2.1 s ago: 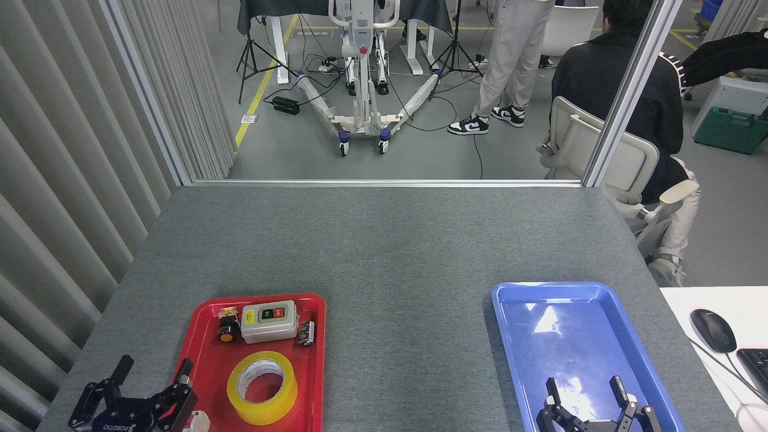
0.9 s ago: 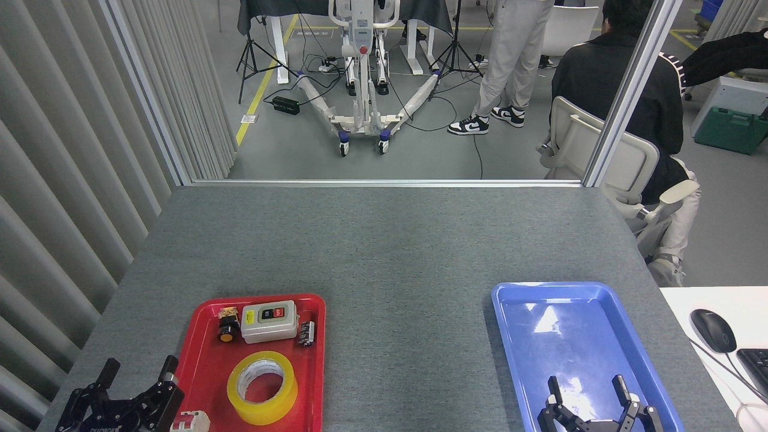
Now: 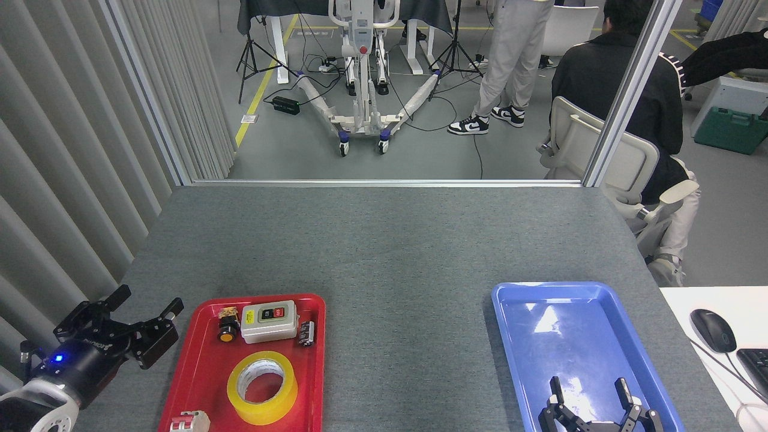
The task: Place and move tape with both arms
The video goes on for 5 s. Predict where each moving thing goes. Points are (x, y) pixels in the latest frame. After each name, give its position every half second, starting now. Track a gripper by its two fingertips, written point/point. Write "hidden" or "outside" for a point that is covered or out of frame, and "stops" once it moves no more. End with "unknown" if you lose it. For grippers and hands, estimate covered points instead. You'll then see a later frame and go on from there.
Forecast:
robot's left gripper: (130, 287)/(179, 298) (162, 309)/(203, 319) (198, 323)/(238, 331) (208, 321)/(248, 329) (221, 337)/(259, 349) (220, 349)/(258, 357) (215, 364)/(254, 371) (215, 371)/(253, 379) (223, 371)/(258, 379) (227, 376)/(254, 381) (239, 382)/(250, 385)
robot's right gripper: (616, 378)/(555, 377) (617, 379)/(556, 378) (614, 377)/(554, 376) (611, 379)/(551, 379) (611, 381)/(550, 381) (612, 384)/(552, 383) (603, 385)/(543, 386) (594, 383)/(536, 385) stops

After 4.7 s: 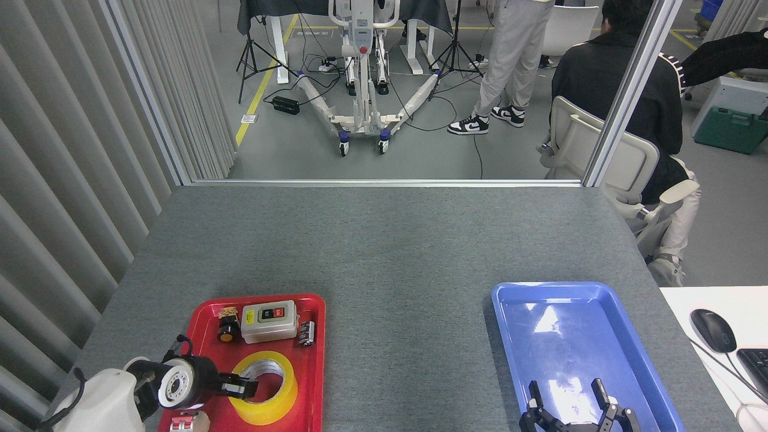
yellow tape roll: (262, 388) (270, 389) (295, 346) (343, 328) (412, 354) (430, 368) (434, 387) (446, 405) (449, 406) (460, 407) (499, 396)
robot's left gripper: (231, 378)/(255, 383) (252, 383)/(252, 383) (283, 337)/(283, 337) (341, 317)/(341, 317) (429, 351)/(429, 351) (429, 352)/(429, 352) (432, 378)/(432, 378) (447, 397)/(447, 397) (447, 397)/(447, 397) (438, 389)/(449, 405) (411, 358)/(424, 371)
robot's right gripper: (593, 379)/(534, 381) (590, 379)/(532, 382) (589, 379)/(531, 382) (567, 377)/(512, 386) (518, 381)/(472, 412) (507, 400)/outside (503, 378)/(468, 425) (466, 410)/outside (459, 417)/outside outside outside

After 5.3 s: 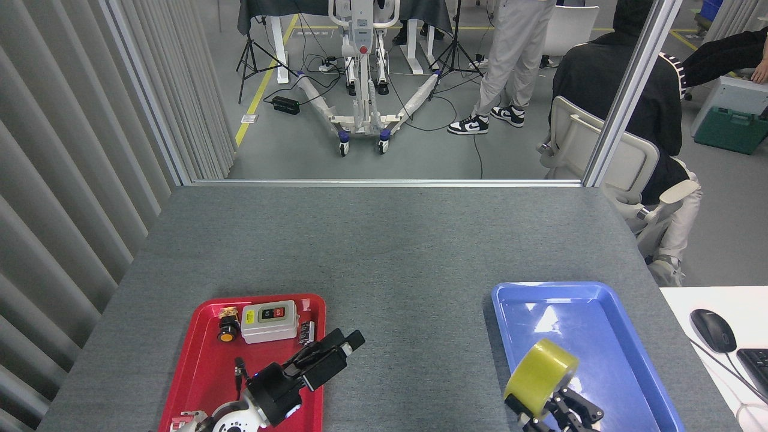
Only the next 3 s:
yellow tape roll: (541, 377) (622, 347) (606, 352) (585, 358) (581, 364) stops
robot's left gripper: (347, 332)/(364, 334) (222, 342)/(265, 343) (214, 347)/(258, 349) (208, 346)/(253, 348) (208, 345)/(256, 353) (188, 353)/(240, 360) (144, 365)/(200, 364)
robot's right gripper: (510, 392)/(510, 392) (589, 350)/(589, 350) (577, 347)/(577, 347) (591, 355)/(547, 350) (622, 326)/(576, 322) (664, 346)/(608, 342) (645, 356)/(590, 357)

